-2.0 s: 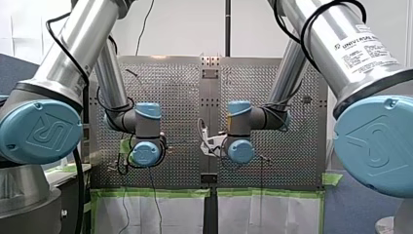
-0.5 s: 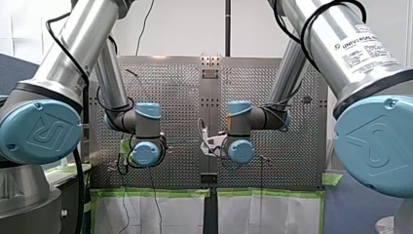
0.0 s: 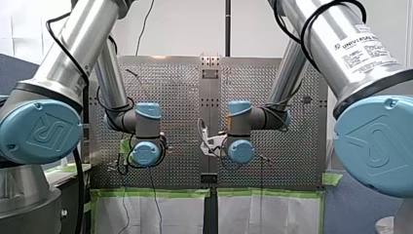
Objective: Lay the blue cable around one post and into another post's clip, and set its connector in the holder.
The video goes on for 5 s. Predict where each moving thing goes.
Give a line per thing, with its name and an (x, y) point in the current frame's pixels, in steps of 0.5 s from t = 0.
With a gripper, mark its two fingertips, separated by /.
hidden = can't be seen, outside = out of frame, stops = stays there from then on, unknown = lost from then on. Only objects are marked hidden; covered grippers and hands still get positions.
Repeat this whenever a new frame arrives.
blue cable: (155, 172) (155, 172) (155, 172) (155, 172) (155, 172) (155, 173) (155, 173) (155, 173) (155, 173) (157, 165) (158, 154)
left gripper: (170, 143)/(170, 145) (170, 143)/(170, 145) (170, 143)/(170, 145) (170, 143)/(170, 145) (170, 144)/(170, 146) (171, 147)/(171, 149) (172, 147)/(172, 150) (172, 147)/(172, 150) (171, 146)/(171, 149) (171, 134)/(171, 137) (172, 116)/(172, 119)
right gripper: (218, 140)/(218, 143) (218, 140)/(218, 143) (218, 140)/(218, 143) (218, 140)/(218, 143) (218, 140)/(218, 143) (219, 142)/(219, 144) (222, 144)/(222, 147) (222, 144)/(222, 147) (222, 142)/(222, 145) (223, 127)/(223, 130) (223, 104)/(223, 107)

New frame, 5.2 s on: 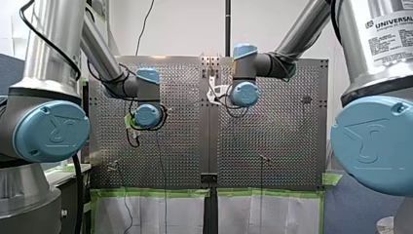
blue cable: (159, 149) (157, 139) (156, 130) (154, 122) (148, 118) (140, 118) (132, 117) (127, 115) (122, 117) (120, 119) (119, 118)
left gripper: (172, 109)/(172, 111) (169, 92)/(169, 95) (167, 76)/(167, 78) (164, 61)/(164, 64) (158, 54)/(158, 57) (148, 53)/(148, 56) (138, 51)/(138, 54) (133, 48)/(133, 51) (126, 54)/(126, 57) (122, 63)/(122, 66) (120, 69)/(120, 71)
right gripper: (224, 94)/(224, 97) (221, 82)/(221, 85) (219, 70)/(219, 73) (216, 59)/(216, 61) (211, 62)/(211, 65) (203, 67)/(203, 69) (198, 63)/(198, 66) (192, 64)/(192, 66) (186, 60)/(186, 63) (185, 61)/(185, 63) (189, 65)/(189, 68)

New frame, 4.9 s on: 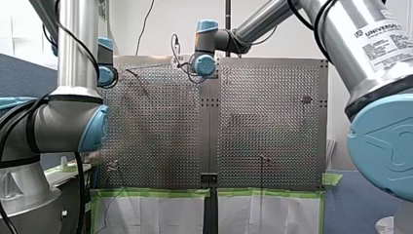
blue cable: (119, 119) (120, 110) (123, 102) (130, 94) (141, 93) (152, 95) (160, 100) (166, 106) (170, 111) (172, 114) (172, 117)
right gripper: (187, 63)/(187, 66) (201, 75)/(201, 78) (212, 88)/(212, 91) (224, 103)/(224, 105) (239, 125)/(239, 127) (254, 149)/(254, 152) (270, 165)/(270, 167) (284, 167)/(284, 170) (297, 163)/(297, 166) (304, 164)/(304, 166) (304, 162)/(304, 165)

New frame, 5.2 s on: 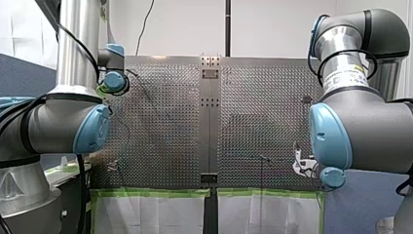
left gripper: (123, 70)/(123, 73) (123, 70)/(123, 73) (123, 70)/(123, 74) (122, 70)/(122, 74) (121, 69)/(121, 74) (119, 65)/(119, 70) (119, 50)/(117, 54) (124, 47)/(121, 48) (126, 52)/(123, 54) (128, 58)/(124, 59) (128, 63)/(124, 64)

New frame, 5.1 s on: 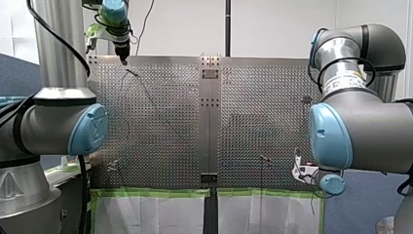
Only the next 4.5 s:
left gripper: (127, 64)/(123, 65) (125, 65)/(121, 65) (125, 65)/(121, 65) (125, 65)/(121, 65) (125, 65)/(122, 66) (128, 66)/(125, 67) (148, 71)/(145, 72) (159, 96)/(156, 97) (171, 120)/(167, 122) (184, 140)/(180, 142)

